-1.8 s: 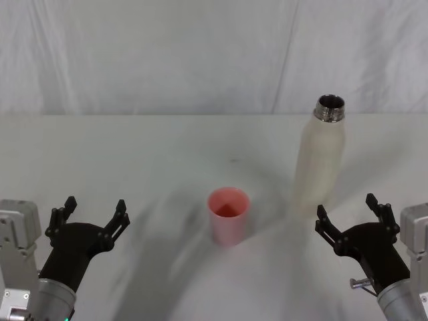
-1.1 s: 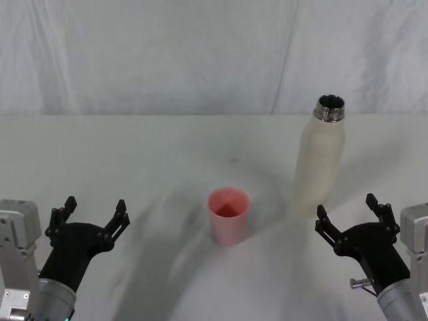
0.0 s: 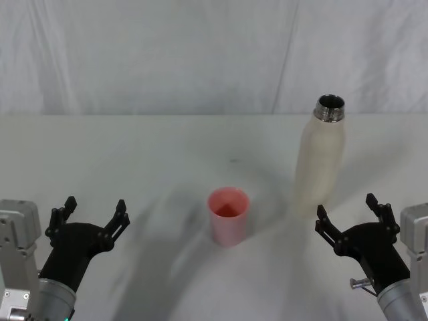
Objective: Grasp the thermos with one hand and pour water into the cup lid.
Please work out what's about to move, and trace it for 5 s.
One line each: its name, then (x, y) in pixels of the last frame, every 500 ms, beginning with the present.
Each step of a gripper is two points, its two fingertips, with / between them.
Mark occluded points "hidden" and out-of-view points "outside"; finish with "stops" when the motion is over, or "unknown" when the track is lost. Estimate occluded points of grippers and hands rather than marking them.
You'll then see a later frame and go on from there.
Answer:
robot's right gripper: (320, 204)/(367, 195) (320, 204)/(367, 195) (320, 204)/(367, 195) (320, 204)/(367, 195) (320, 204)/(367, 195) (317, 204)/(363, 194) (318, 192)/(360, 183) (310, 180)/(351, 169) (306, 174)/(346, 163) (302, 170)/(341, 160) (300, 169)/(338, 160)

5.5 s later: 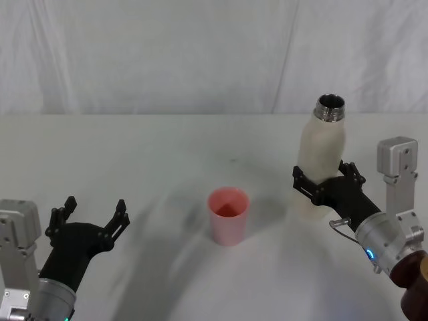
cream thermos bottle: (320, 159) (320, 159) (320, 159) (320, 159) (321, 155) (321, 144) (316, 142) (309, 152) (301, 166) (299, 164) (294, 161)
robot's right gripper: (295, 166)/(332, 157) (293, 165)/(330, 156) (294, 164)/(330, 157) (294, 165)/(330, 157) (295, 163)/(331, 155) (297, 152)/(334, 137) (297, 154)/(333, 126) (293, 170)/(322, 136) (293, 178)/(314, 142) (292, 175)/(309, 139) (288, 171)/(301, 136)

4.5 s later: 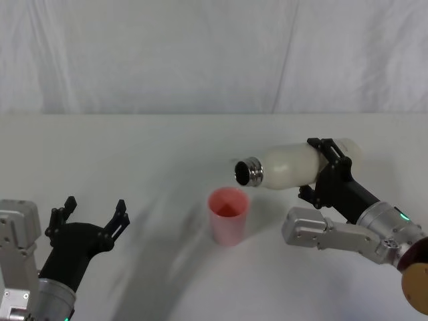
cream thermos bottle: (300, 164) (294, 161) (290, 160) (288, 161) (287, 161) (288, 159) stops
robot's right gripper: (293, 175)/(309, 139) (288, 171)/(301, 136) (284, 169)/(295, 134) (282, 171)/(292, 136) (282, 169)/(292, 135) stops

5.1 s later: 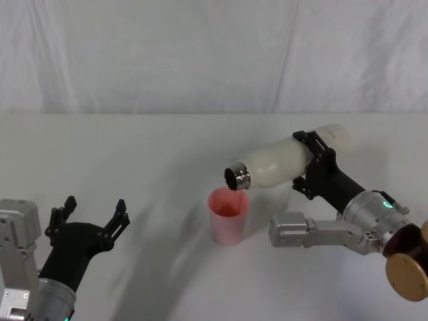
cream thermos bottle: (290, 158) (288, 158) (291, 155) (298, 148) (306, 141) (319, 137) (337, 137) (343, 140) (337, 139) (334, 137) (330, 138)
robot's right gripper: (285, 168)/(294, 133) (284, 167)/(293, 133) (284, 168)/(293, 134) (283, 171)/(295, 135) (283, 159)/(310, 125) (297, 148)/(332, 121) (312, 151)/(350, 130) (318, 151)/(356, 137) (310, 150)/(346, 138) (308, 145)/(343, 135) (307, 150)/(341, 138)

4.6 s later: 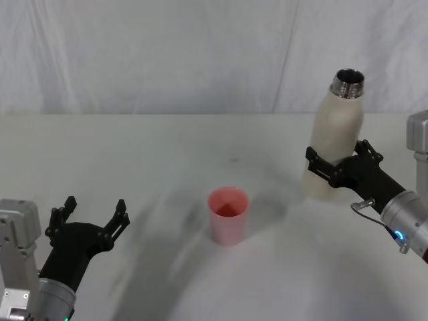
cream thermos bottle: (334, 137) (329, 138) (323, 140) (320, 139) (320, 137) (323, 138) stops
robot's right gripper: (308, 147)/(343, 136) (307, 150)/(341, 138) (300, 151)/(333, 137) (297, 149)/(330, 135) (297, 144)/(329, 132) (300, 146)/(333, 135) (299, 145)/(332, 136) stops

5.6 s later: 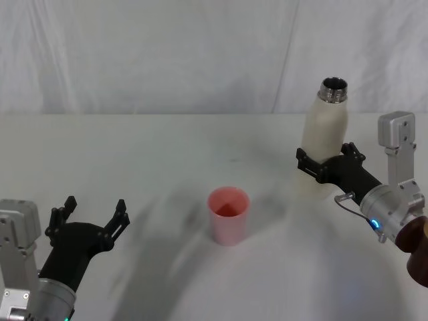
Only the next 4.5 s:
robot's right gripper: (298, 148)/(332, 139) (298, 149)/(333, 139) (301, 154)/(336, 144) (306, 158)/(341, 148) (317, 160)/(353, 150) (325, 160)/(364, 150) (328, 166)/(369, 157) (315, 174)/(354, 160) (307, 177)/(346, 162) (307, 177)/(345, 162)

